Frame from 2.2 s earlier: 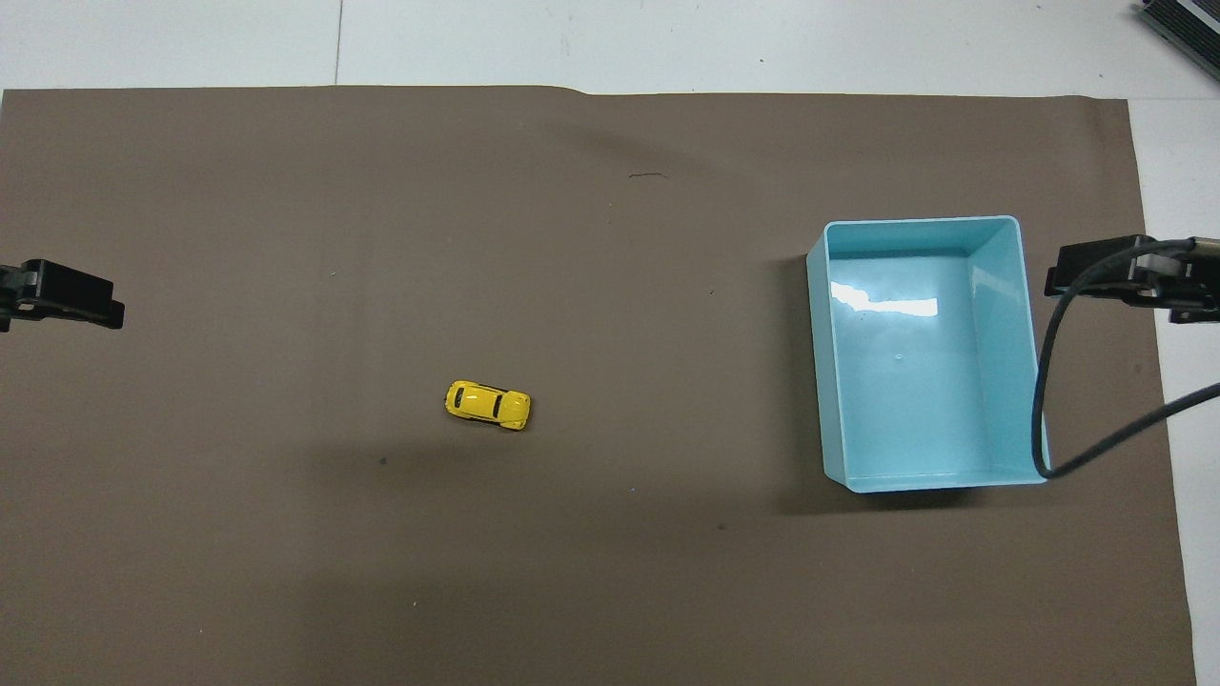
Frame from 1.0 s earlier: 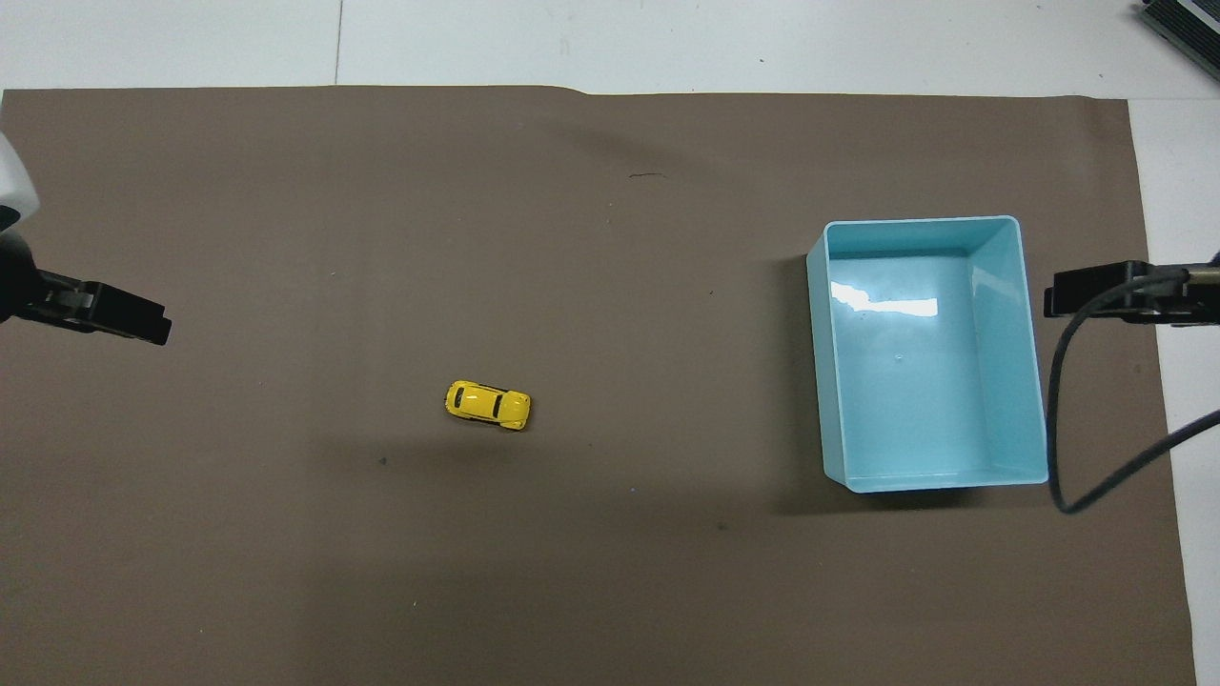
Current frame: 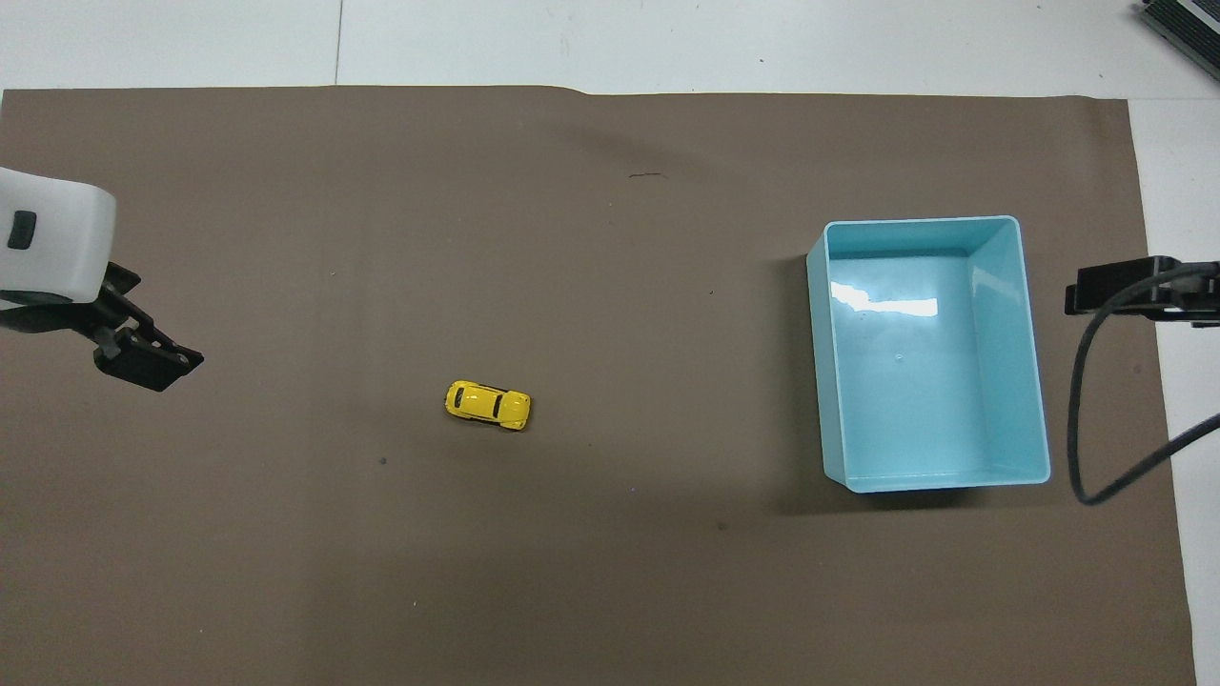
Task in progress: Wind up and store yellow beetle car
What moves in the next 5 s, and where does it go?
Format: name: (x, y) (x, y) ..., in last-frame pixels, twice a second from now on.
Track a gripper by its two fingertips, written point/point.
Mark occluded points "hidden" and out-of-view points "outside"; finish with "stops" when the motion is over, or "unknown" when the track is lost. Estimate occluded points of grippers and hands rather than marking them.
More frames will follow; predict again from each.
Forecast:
yellow beetle toy car: (488, 404) (488, 404) (488, 404) (488, 404) (488, 404) (488, 404) (488, 404) (489, 403) (490, 402) (481, 399) (451, 389)
robot's left gripper: (188, 355)/(143, 272) (259, 358)/(238, 275) (379, 389)/(368, 312) (455, 435)/(448, 362) (496, 472)/(489, 401) (487, 450)/(482, 381) (488, 439)/(482, 371) (489, 423)/(486, 383) (490, 418)/(487, 385) (489, 418)/(485, 384) (449, 403)/(447, 369)

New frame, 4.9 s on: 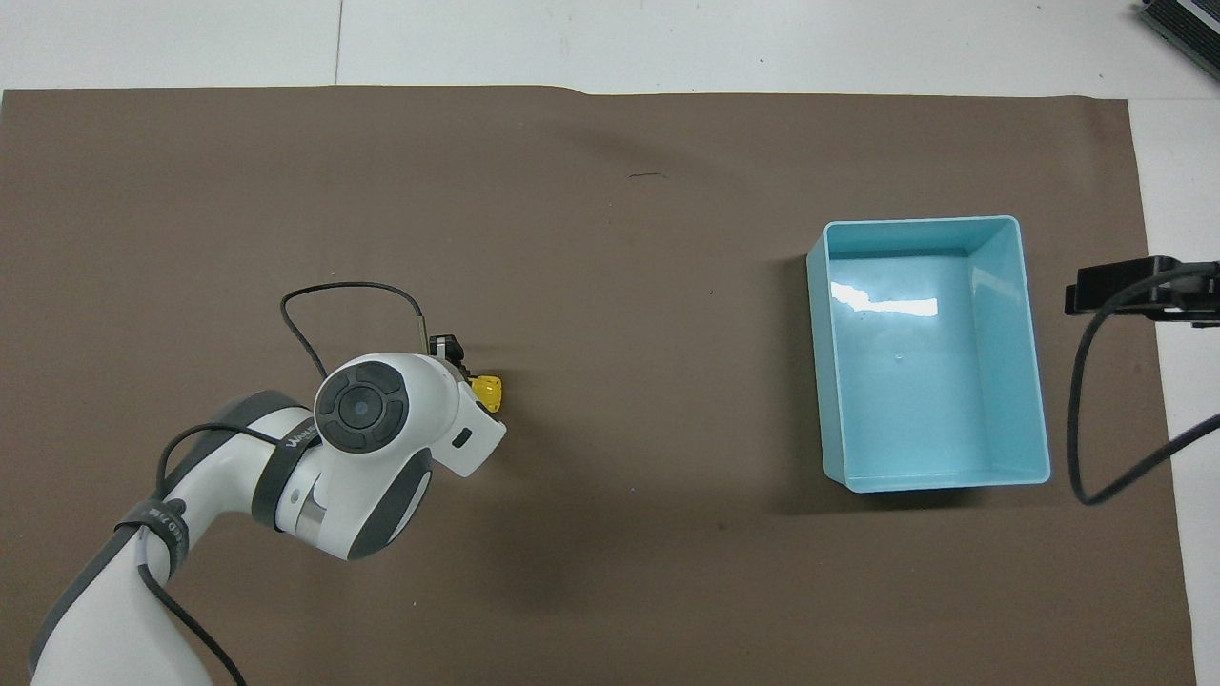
yellow beetle toy car: (459, 391) (431, 386) (407, 383) (418, 384) (565, 397) (726, 411) (768, 417) stops
robot's left gripper: (460, 406)/(457, 372) (431, 401)/(428, 367) (400, 396)/(398, 362) (386, 402)/(384, 351) (327, 376)/(309, 302) (282, 334)/(210, 289) (209, 308)/(112, 297) (130, 311)/(17, 305) (117, 317)/(3, 313) stops
robot's right gripper: (1197, 312)/(1077, 300) (1197, 312)/(1077, 300) (1197, 312)/(1077, 300) (1197, 312)/(1077, 300) (1197, 312)/(1077, 300) (1197, 312)/(1077, 300) (1195, 317)/(1075, 305) (1170, 338)/(1050, 332) (1143, 340)/(1036, 387) (1019, 321)/(984, 422) (915, 319)/(911, 412)

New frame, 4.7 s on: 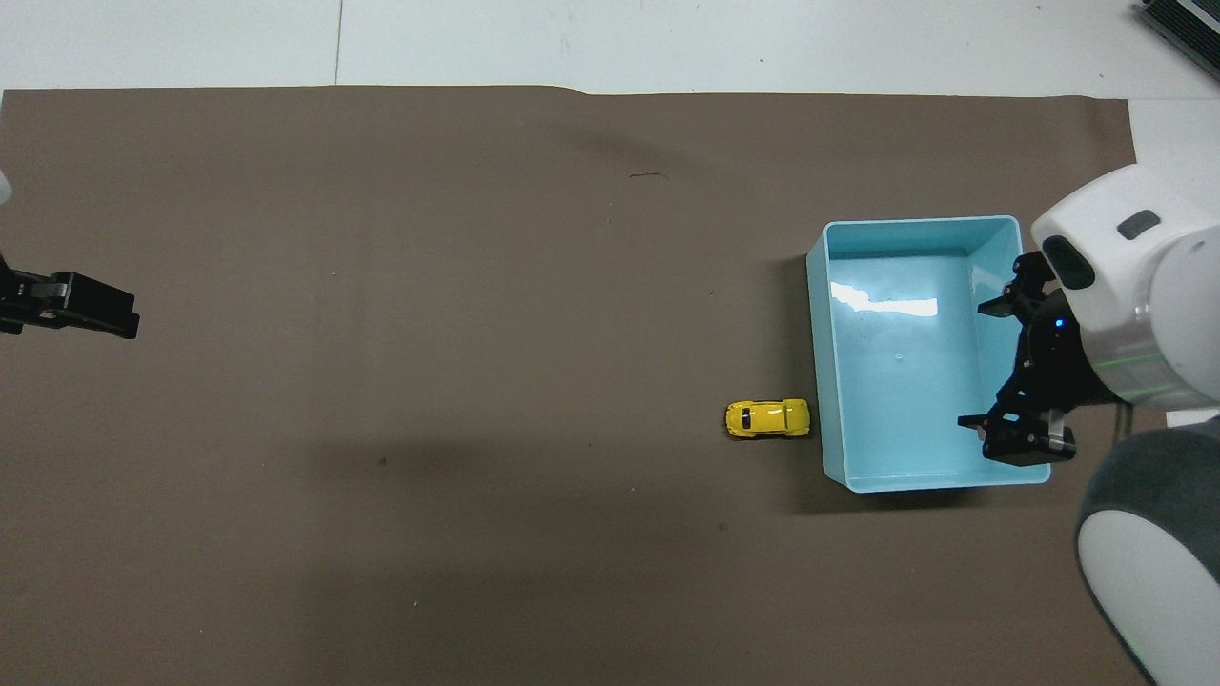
yellow beetle toy car: (768, 417) (768, 417) (768, 417) (768, 417) (768, 417) (768, 417) (769, 418) (774, 423) (769, 391) (799, 364) (892, 360)
robot's right gripper: (986, 315)/(970, 417) (875, 321)/(875, 408) (820, 333)/(823, 411) (783, 355)/(787, 427) (771, 359)/(774, 427) (753, 369)/(756, 436) (751, 379)/(756, 445) (759, 406)/(762, 441) (732, 379)/(732, 415) (778, 340)/(775, 380) (874, 344)/(876, 383)

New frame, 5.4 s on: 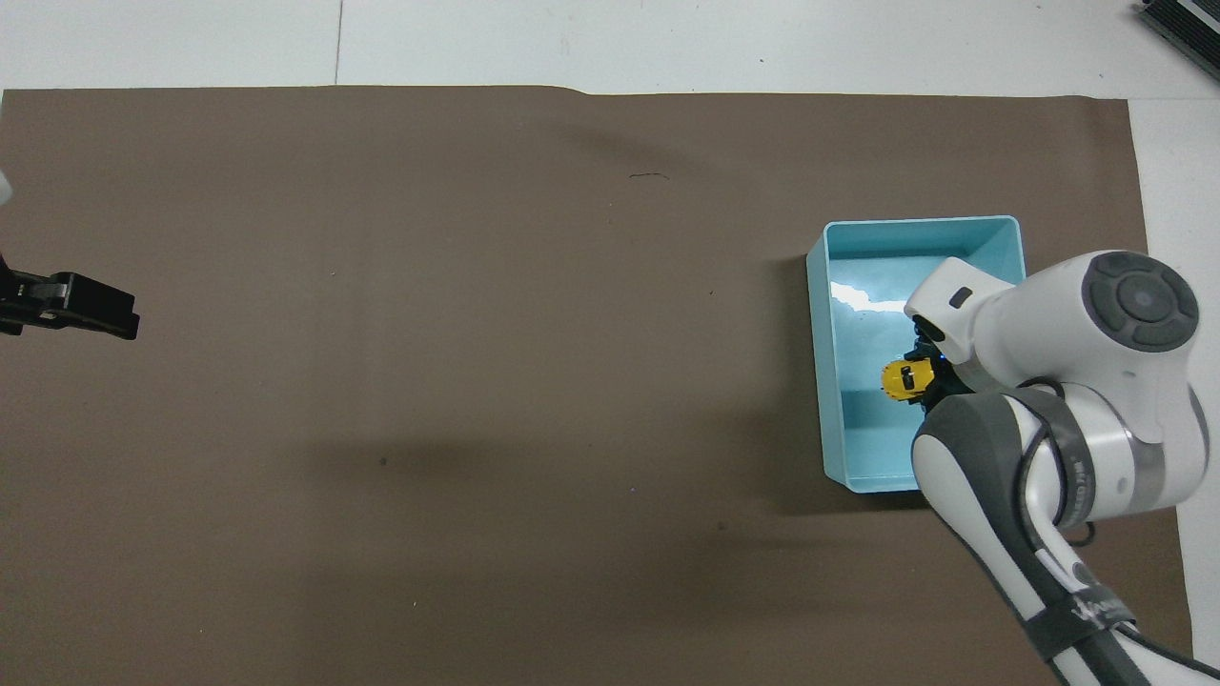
yellow beetle toy car: (934, 375) (924, 374) (911, 378) stops
robot's right gripper: (912, 358)/(916, 397) (907, 358)/(910, 393) (894, 364)/(897, 398) (891, 364)/(895, 402) (892, 338)/(897, 406) (925, 304)/(927, 380) (975, 278)/(960, 361) (1028, 268)/(977, 346) (1044, 279)/(955, 320) (1082, 286)/(979, 295) (1130, 296)/(1021, 292)

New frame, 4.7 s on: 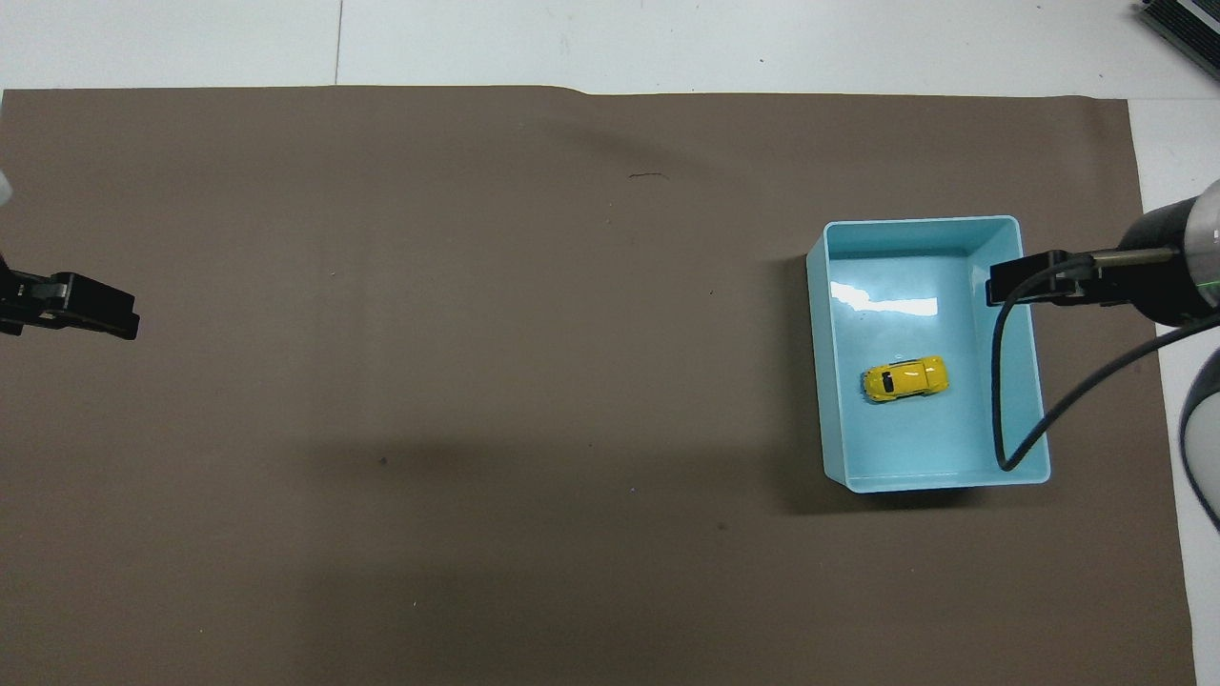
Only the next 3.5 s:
robot's right gripper: (1105, 294)/(999, 294) (1138, 293)/(1028, 290) (1142, 295)/(1031, 291) (1146, 299)/(1034, 292) (1157, 295)/(1045, 287) stops

